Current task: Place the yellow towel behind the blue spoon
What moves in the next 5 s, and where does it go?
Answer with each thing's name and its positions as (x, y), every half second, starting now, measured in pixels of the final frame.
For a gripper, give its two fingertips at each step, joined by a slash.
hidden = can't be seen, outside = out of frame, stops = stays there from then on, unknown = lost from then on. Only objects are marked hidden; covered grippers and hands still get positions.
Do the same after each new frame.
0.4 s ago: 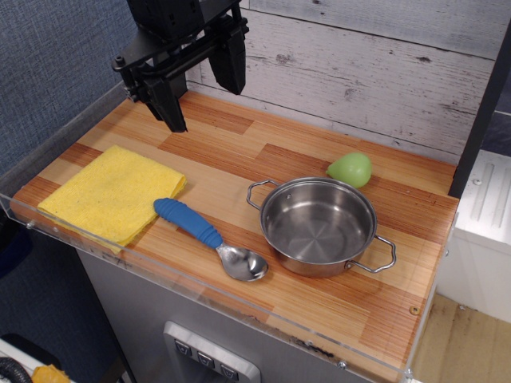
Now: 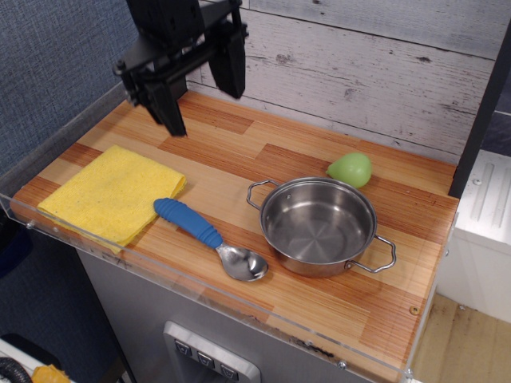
yellow towel: (113, 196) (113, 196) (113, 196) (113, 196) (113, 196) (113, 196) (113, 197) (120, 179) (137, 152) (195, 132) (241, 134)
blue-handled spoon: (212, 239) (212, 239) (212, 239) (212, 239) (212, 239) (212, 239) (212, 239) (208, 227) (206, 205) (224, 186) (244, 184)
black robot gripper: (179, 135)/(237, 97) (131, 142)/(191, 104) (84, 149)/(145, 111) (57, 162)/(118, 128) (49, 180)/(109, 152) (54, 197)/(111, 171) (79, 219)/(130, 196) (88, 201)/(137, 179) (109, 176)/(152, 155) (166, 150)/(208, 133) (211, 150)/(254, 135)

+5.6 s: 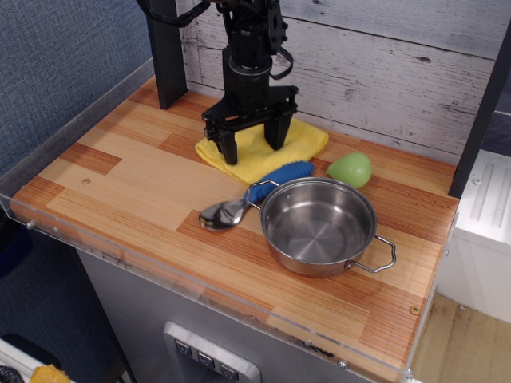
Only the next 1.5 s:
black robot gripper: (232, 164)/(276, 148) (232, 146)/(280, 129) (227, 120)/(278, 99) (216, 90)/(271, 64)

